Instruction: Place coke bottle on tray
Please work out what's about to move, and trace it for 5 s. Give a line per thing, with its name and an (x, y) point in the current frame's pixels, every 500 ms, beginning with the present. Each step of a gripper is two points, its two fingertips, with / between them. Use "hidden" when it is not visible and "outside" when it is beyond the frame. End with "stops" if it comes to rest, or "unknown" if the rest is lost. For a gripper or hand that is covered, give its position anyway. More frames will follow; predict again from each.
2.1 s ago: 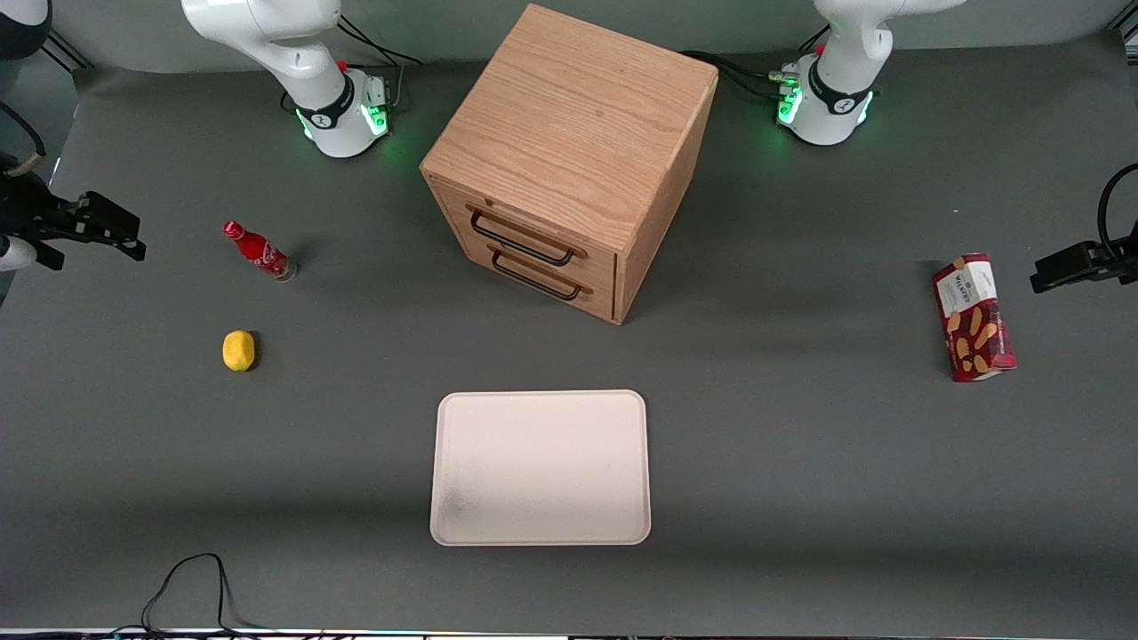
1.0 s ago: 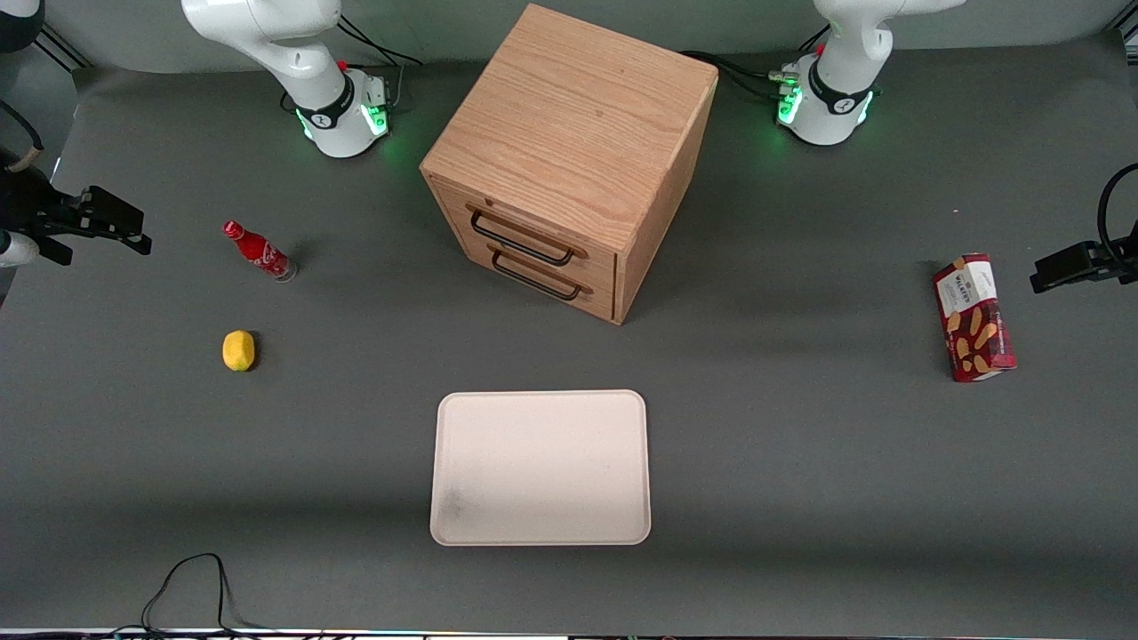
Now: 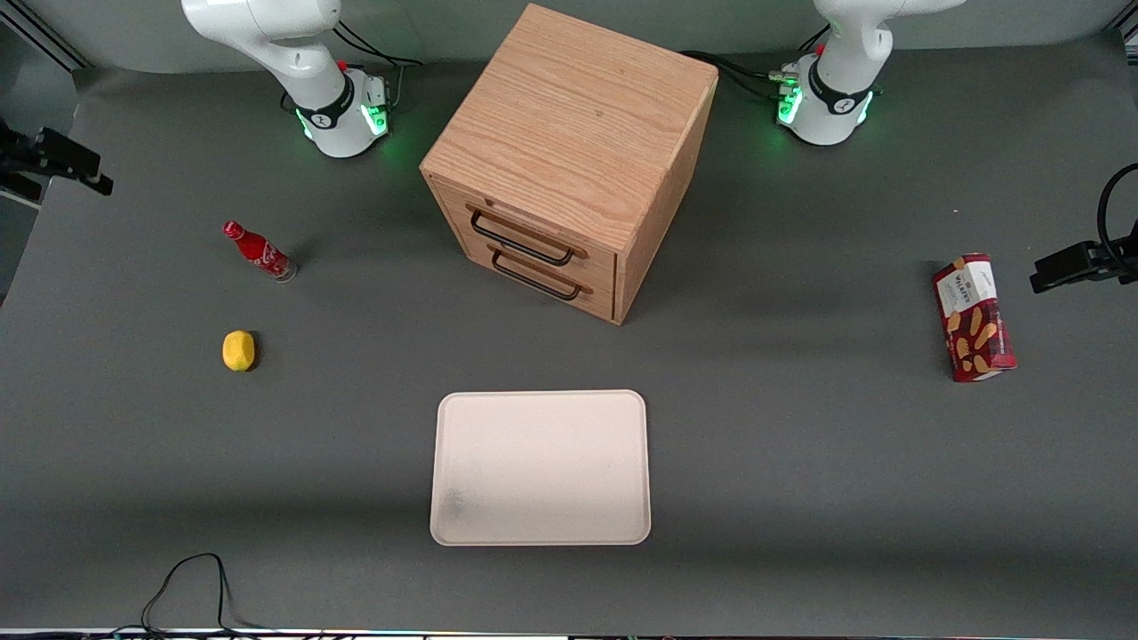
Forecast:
gripper: (44, 197)/(110, 192) (78, 158)/(140, 152) (108, 183)/(168, 177) (161, 223)/(212, 218) (199, 244)/(247, 239) (205, 251)/(250, 247) (216, 251)/(260, 247) (221, 250)/(265, 243) (223, 250)/(266, 242) (238, 246)/(265, 241) (239, 242)/(257, 239)

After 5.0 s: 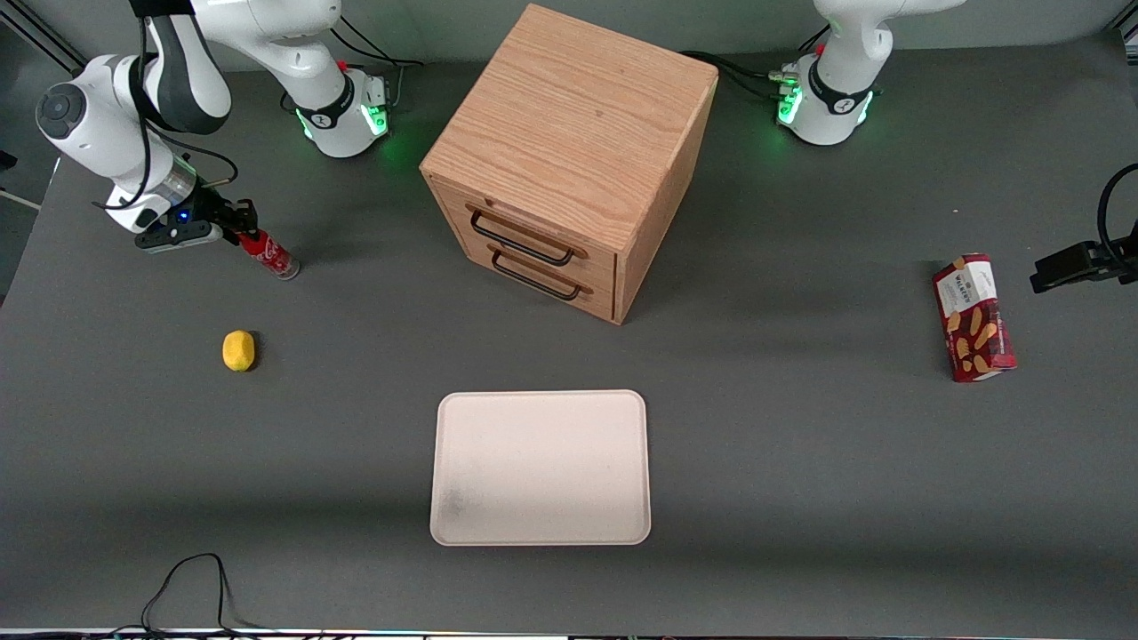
red coke bottle: (263, 249) (218, 235) (169, 230) (131, 237) (190, 314) (325, 413) (408, 430) (434, 446) (450, 474) (452, 482) (454, 491)
gripper: (239, 242)/(256, 238) (194, 228)/(213, 224) (109, 201)/(135, 196) (82, 219)/(110, 213) (142, 306)/(171, 295) (296, 409)/(324, 400) (376, 418)/(404, 411) (406, 438)/(431, 432) (424, 472)/(447, 467) (433, 489)/(455, 484) (432, 494)/(457, 488)

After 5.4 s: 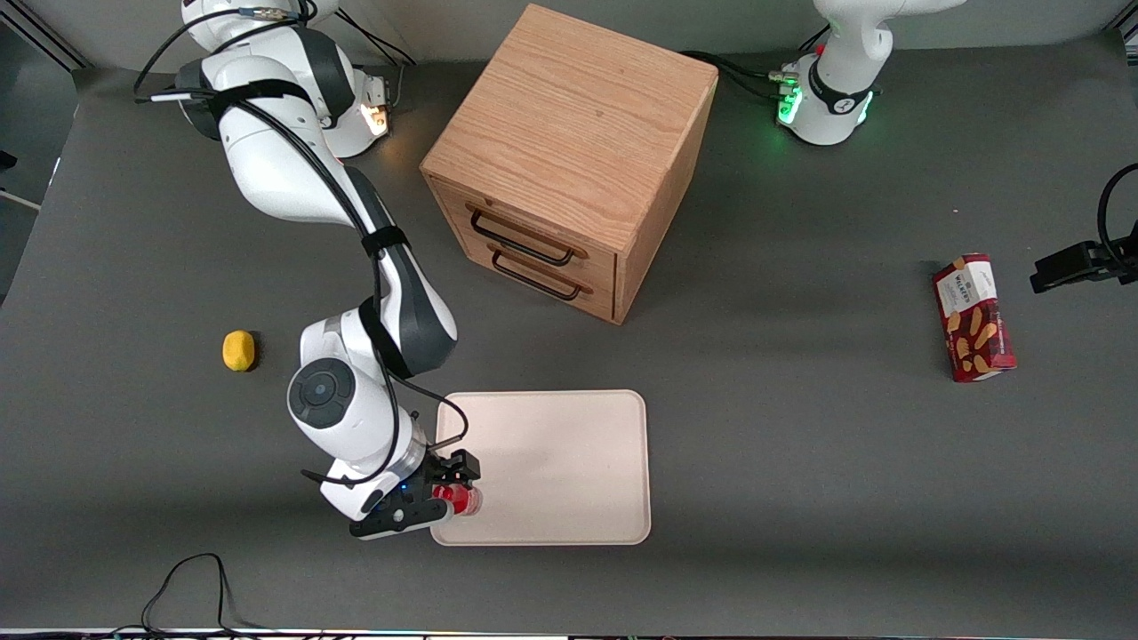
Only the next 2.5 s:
gripper: (415, 497)/(467, 486) (369, 445)/(431, 435) (209, 347)/(278, 343) (105, 280)/(174, 274) (81, 267)/(151, 259) (70, 267)/(141, 260)

